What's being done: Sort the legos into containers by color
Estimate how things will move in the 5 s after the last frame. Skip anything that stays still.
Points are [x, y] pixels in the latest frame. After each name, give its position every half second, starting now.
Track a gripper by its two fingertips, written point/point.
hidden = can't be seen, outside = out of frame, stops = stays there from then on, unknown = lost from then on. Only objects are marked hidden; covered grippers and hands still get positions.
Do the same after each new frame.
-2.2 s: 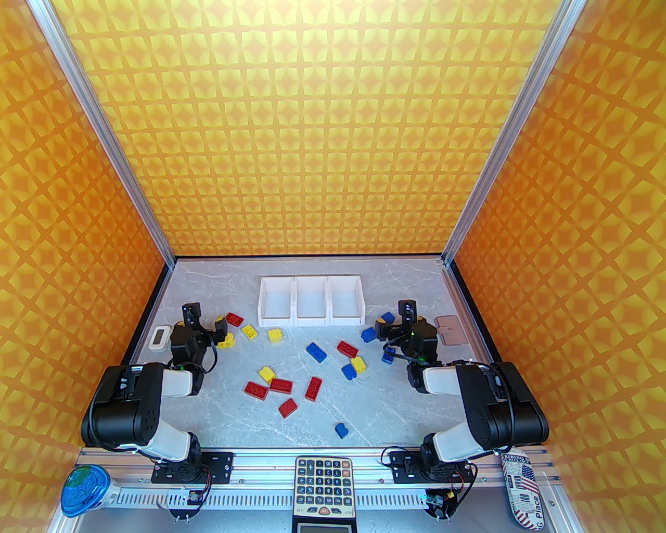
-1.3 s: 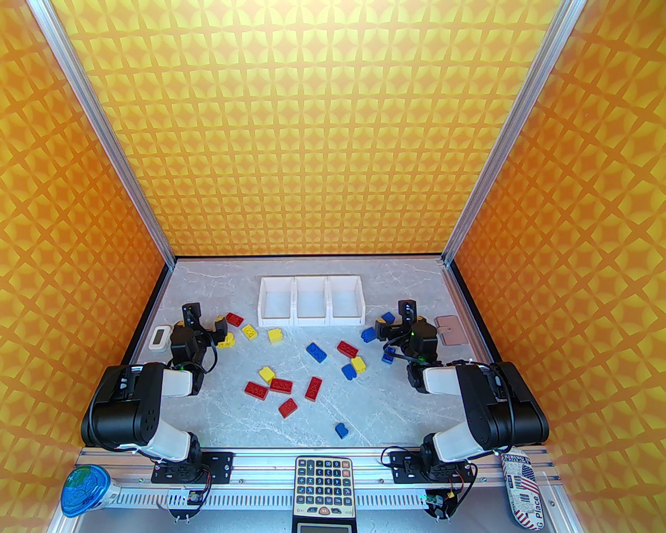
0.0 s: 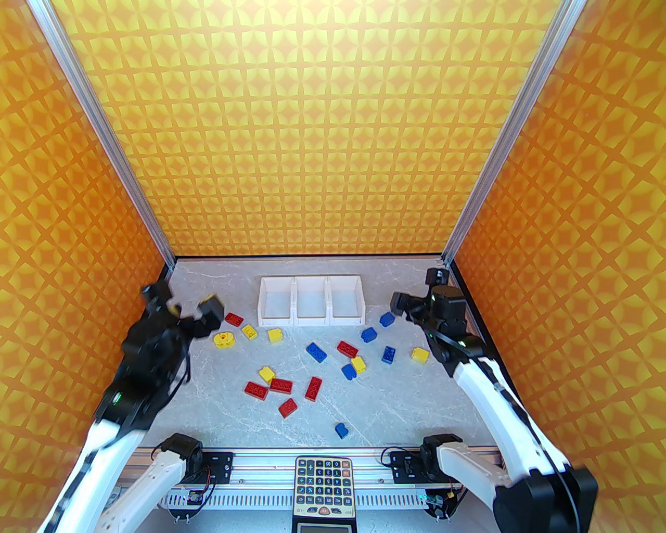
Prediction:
small blue lego brick: [387, 320] [387, 320] [387, 320] [387, 320] [387, 320] [386, 316] hidden hidden [343, 303] stops
left gripper: [173, 307]/[209, 298] [189, 317]/[224, 310] [206, 327]/[239, 323] [223, 336]/[254, 335] [229, 337]/[259, 336] [235, 338]/[265, 338] [244, 335]/[274, 335] [250, 333]/[280, 332] [241, 331]/[272, 330] [233, 332]/[263, 330] [222, 335]/[248, 332]
right gripper: [399, 298]/[437, 301] [392, 302]/[424, 309] [385, 307]/[410, 316] [378, 311]/[396, 324] [379, 313]/[394, 324] [381, 311]/[392, 321] [366, 298]/[380, 304] [353, 286]/[371, 290] [349, 287]/[376, 288] [362, 308]/[394, 306] [364, 320]/[398, 317]

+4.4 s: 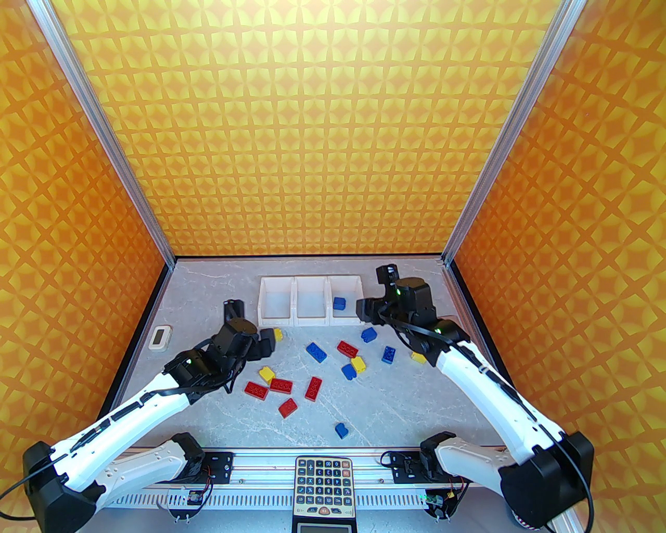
rounded yellow lego brick: hidden hidden hidden hidden [224, 340] hidden hidden hidden [277, 309] stops
left gripper: [235, 331]/[266, 330] [224, 335]/[251, 332] [215, 338]/[239, 334] [215, 339]/[236, 336] [215, 339]/[234, 335] [213, 329]/[232, 326] [242, 298]/[262, 297] [254, 297]/[276, 296] [261, 297]/[285, 297] [249, 306]/[276, 306] [240, 319]/[267, 319]
right gripper: [361, 305]/[393, 304] [363, 318]/[397, 315] [365, 328]/[400, 324] [365, 329]/[400, 324] [365, 329]/[400, 325] [366, 330]/[401, 326] [364, 335]/[396, 331] [360, 336]/[392, 332] [356, 338]/[387, 333] [354, 339]/[383, 334] [353, 336]/[378, 332]

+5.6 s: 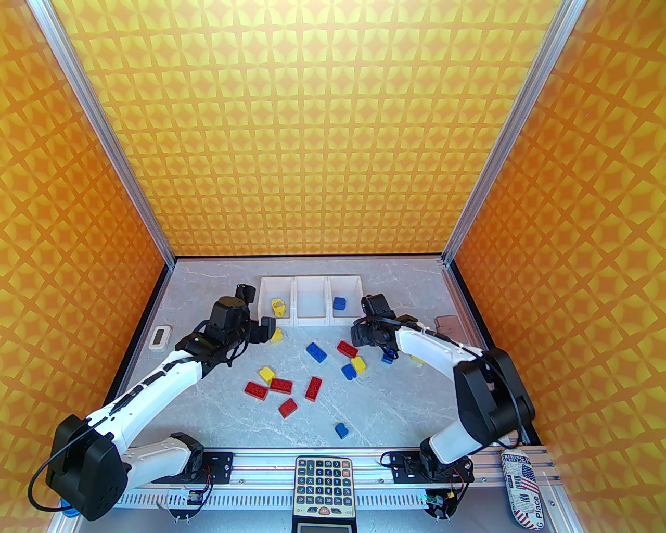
small blue lego brick: hidden [368, 334] [368, 334] hidden hidden hidden hidden [348, 309] stops
left gripper: [241, 324]/[270, 324] [242, 327]/[271, 326] [242, 328]/[271, 326] [241, 330]/[271, 328] [242, 331]/[271, 330] [244, 332]/[273, 331] [245, 332]/[274, 332] [244, 330]/[272, 330] [241, 324]/[266, 324] [236, 324]/[257, 317] [230, 324]/[248, 311]
right gripper: [356, 334]/[379, 330] [356, 333]/[378, 330] [358, 335]/[376, 331] [360, 333]/[377, 329] [359, 319]/[376, 315] [351, 302]/[368, 298] [347, 300]/[367, 296] [348, 310]/[372, 305] [348, 324]/[374, 319] stops

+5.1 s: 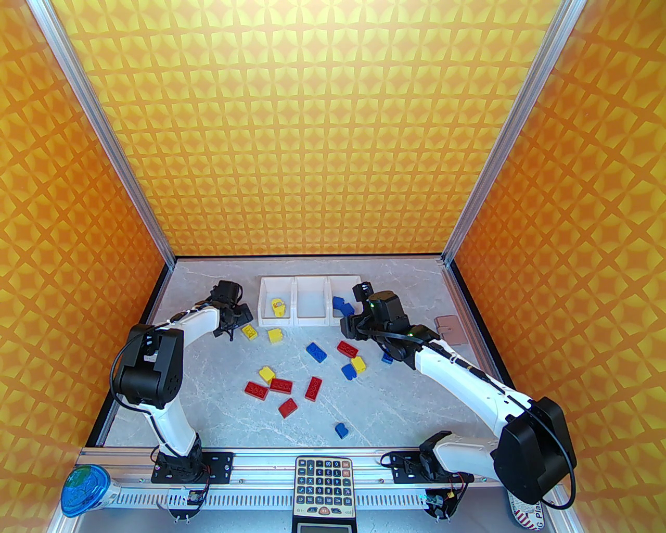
red lego brick: hidden [234, 320] [235, 320] [233, 316] hidden [303, 294] [305, 300] stops
left gripper: [229, 324]/[247, 309] [230, 325]/[244, 311] [231, 325]/[242, 314] [229, 321]/[239, 310] [247, 303]/[258, 294] [282, 294]/[295, 287] [296, 294]/[313, 287] [279, 303]/[302, 298] [261, 317]/[285, 316] [255, 324]/[281, 325] [255, 324]/[281, 326]
right gripper: [346, 324]/[373, 319] [346, 324]/[373, 319] [346, 325]/[373, 319] [346, 324]/[373, 319] [346, 324]/[373, 319] [346, 324]/[373, 319] [346, 324]/[373, 319] [345, 324]/[372, 319] [340, 329]/[367, 323] [330, 339]/[354, 330] [313, 353]/[333, 340]

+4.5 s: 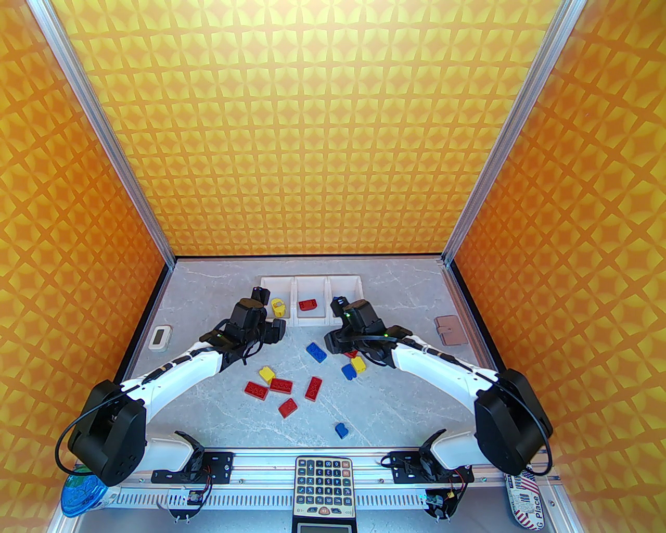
long blue lego brick: [316, 352] [316, 352] hidden hidden [322, 335] hidden hidden hidden [349, 300] stops
left gripper: [255, 324]/[281, 325] [255, 324]/[281, 326] [257, 325]/[283, 328] [259, 325]/[285, 329] [260, 325]/[287, 329] [261, 325]/[288, 329] [262, 326]/[289, 330] [262, 326]/[288, 330] [261, 327]/[287, 331] [252, 348]/[277, 349] [247, 367]/[272, 364]
right gripper: [330, 339]/[354, 330] [313, 353]/[333, 340] [311, 357]/[329, 343] [312, 357]/[325, 346] [316, 347]/[326, 337] [326, 326]/[337, 316] [341, 301]/[353, 294] [344, 307]/[361, 301] [344, 322]/[368, 315] [343, 329]/[368, 322] [342, 333]/[367, 326]

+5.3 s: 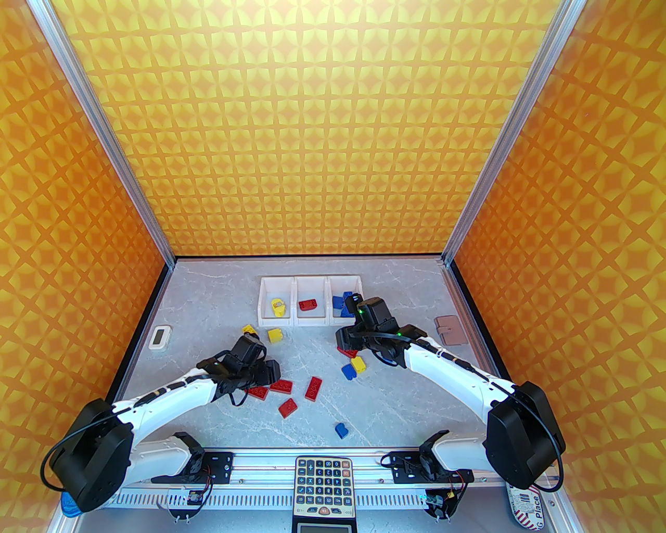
small yellow lego brick: hidden [267, 374] [268, 373] [264, 344] [262, 305] [270, 295] [276, 294] [282, 293] stops
left gripper: [251, 371]/[275, 368] [256, 373]/[278, 366] [261, 375]/[277, 368] [257, 345]/[272, 338] [255, 306]/[270, 300] [260, 288]/[278, 281] [252, 299]/[272, 293] [241, 317]/[261, 310] [238, 326]/[258, 319] [240, 329]/[259, 322] [240, 331]/[259, 324]

